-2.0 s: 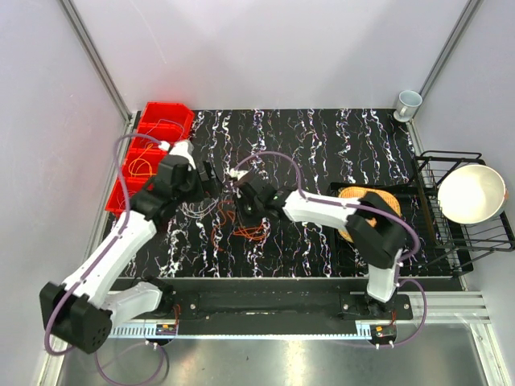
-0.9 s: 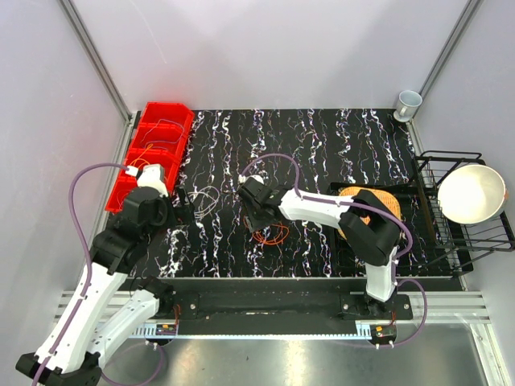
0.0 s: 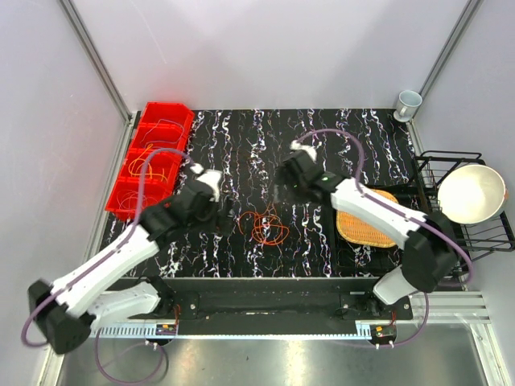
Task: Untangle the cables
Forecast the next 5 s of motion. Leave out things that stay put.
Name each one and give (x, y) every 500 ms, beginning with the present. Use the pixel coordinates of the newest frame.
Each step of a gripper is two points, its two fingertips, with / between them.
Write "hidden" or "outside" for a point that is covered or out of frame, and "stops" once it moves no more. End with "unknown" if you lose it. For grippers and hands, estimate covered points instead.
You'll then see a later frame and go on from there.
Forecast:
orange cable: (266, 227) (266, 227) (269, 230) (273, 232) (243, 199) (212, 157) (184, 112) (170, 91) (170, 112) (166, 115) (166, 115)
robot's left gripper: (206, 218)/(233, 224) (241, 221)/(268, 225) (246, 230)/(265, 232) (258, 232)/(258, 232) (244, 218)/(244, 218) (195, 157)/(195, 157) (165, 109)/(165, 109) (153, 93)/(153, 93) (159, 112)/(159, 112) (143, 121)/(160, 105) (148, 110)/(166, 94)
robot's right gripper: (276, 199)/(300, 198) (286, 212)/(311, 213) (287, 211)/(312, 212) (287, 212)/(312, 213) (291, 207)/(316, 208) (289, 204)/(313, 205) (284, 207)/(308, 208) (282, 211)/(305, 212) (280, 211)/(303, 212) stops

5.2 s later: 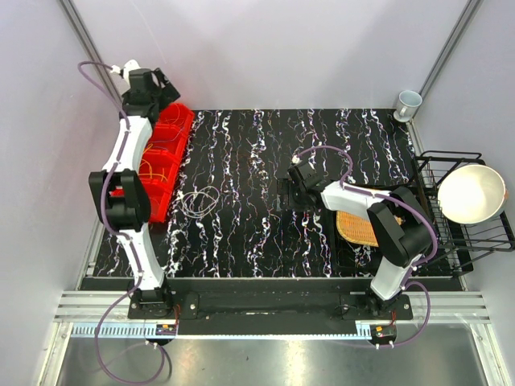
white cable: (200, 202) (200, 202) (200, 202) (200, 202) (200, 202) (199, 205) (206, 199) (201, 190) (202, 175) (159, 154) (145, 159)
robot's left gripper: (154, 108)/(174, 93) (202, 145)/(227, 140) (205, 189)/(229, 190) (201, 205)/(223, 207) (208, 204)/(221, 206) (214, 203)/(214, 203) (210, 170)/(210, 170) (207, 172)/(207, 172) (187, 135)/(187, 135) (142, 94)/(142, 94) (128, 115)/(128, 115)

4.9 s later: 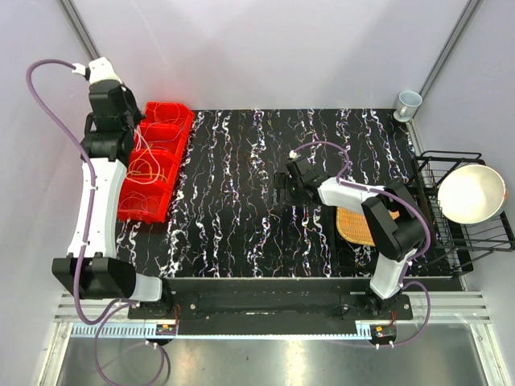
robot's left gripper: (129, 107)/(129, 107) (131, 121)/(131, 121) (134, 136)/(134, 136) (134, 145)/(138, 142) (126, 143)/(140, 134) (169, 132)/(192, 128) (212, 149)/(233, 151) (216, 159)/(237, 163) (217, 168)/(237, 172) (216, 168)/(232, 170) (215, 160)/(235, 162)

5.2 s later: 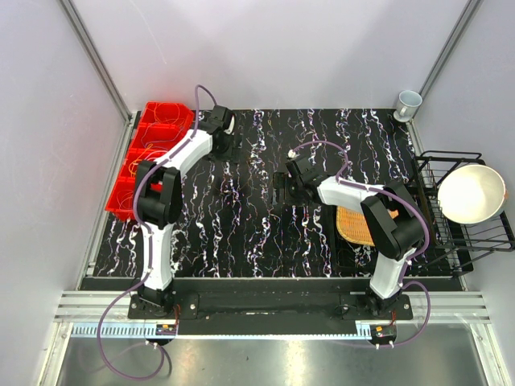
thin dark cable: (234, 172) (234, 172) (234, 172) (233, 171) (236, 164) (238, 165) (240, 167) (240, 167) (242, 171) (245, 175) (245, 166)
robot's left gripper: (215, 161)/(235, 163) (218, 167)/(234, 169) (219, 171)/(234, 173) (224, 171)/(224, 171) (225, 159)/(225, 159) (235, 152)/(235, 152) (234, 176)/(234, 176) (234, 174)/(242, 175) (235, 177)/(249, 179) (235, 177)/(247, 179) (242, 176)/(242, 176)

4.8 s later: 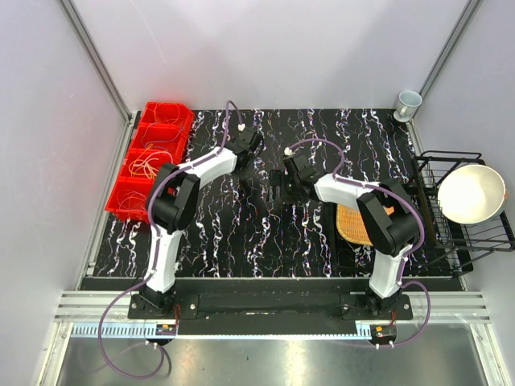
thin dark cable: (245, 175) (245, 155) (214, 135) (188, 120) (179, 122) (169, 131) (164, 136) (163, 137) (162, 139) hidden (162, 139)
robot's left gripper: (241, 176)/(243, 177) (238, 155)/(238, 155) (201, 120)/(201, 120) (186, 98)/(186, 98) (173, 83)/(173, 83) (159, 99)/(159, 99) (153, 127)/(153, 127) (157, 135)/(158, 133) (148, 115)/(169, 98) (182, 125)/(211, 118) (173, 184)/(203, 181)
robot's right gripper: (268, 201)/(289, 202) (266, 200)/(286, 201) (266, 200)/(286, 201) (265, 200)/(285, 201) (263, 200)/(283, 200) (260, 199)/(279, 200) (257, 198)/(276, 199) (257, 198)/(276, 199) (257, 198)/(276, 199) (257, 198)/(276, 199) (258, 205)/(276, 205)

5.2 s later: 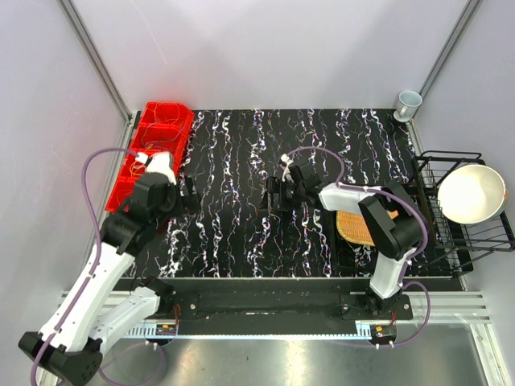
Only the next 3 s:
robot's left gripper: (171, 200)/(200, 197) (177, 213)/(205, 210) (176, 212)/(204, 209) (171, 209)/(200, 205) (152, 206)/(180, 200) (143, 194)/(169, 186) (154, 190)/(180, 186)
robot's right gripper: (260, 209)/(277, 209) (263, 203)/(285, 201) (287, 193)/(310, 192) (274, 194)/(295, 190) (271, 199)/(291, 193) (272, 202)/(292, 195) (274, 204)/(293, 196)

